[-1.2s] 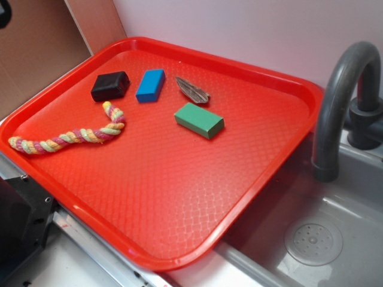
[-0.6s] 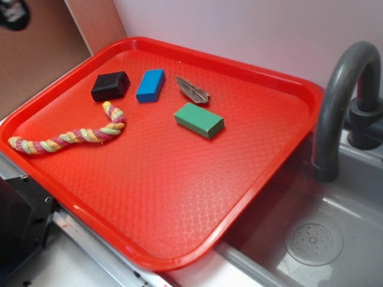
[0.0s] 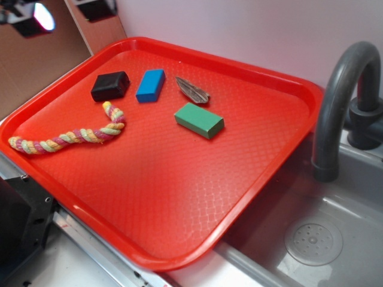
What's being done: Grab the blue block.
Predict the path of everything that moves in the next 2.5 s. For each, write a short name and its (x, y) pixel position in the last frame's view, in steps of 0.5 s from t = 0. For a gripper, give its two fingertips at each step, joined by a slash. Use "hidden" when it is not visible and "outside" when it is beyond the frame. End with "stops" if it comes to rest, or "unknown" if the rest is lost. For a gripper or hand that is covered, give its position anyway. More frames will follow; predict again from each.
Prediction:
robot's right gripper: (44, 25)/(94, 10) (95, 50)/(137, 40) (124, 65)/(163, 58) (135, 76)/(172, 71) (143, 81)/(175, 77) (147, 86)/(174, 83)

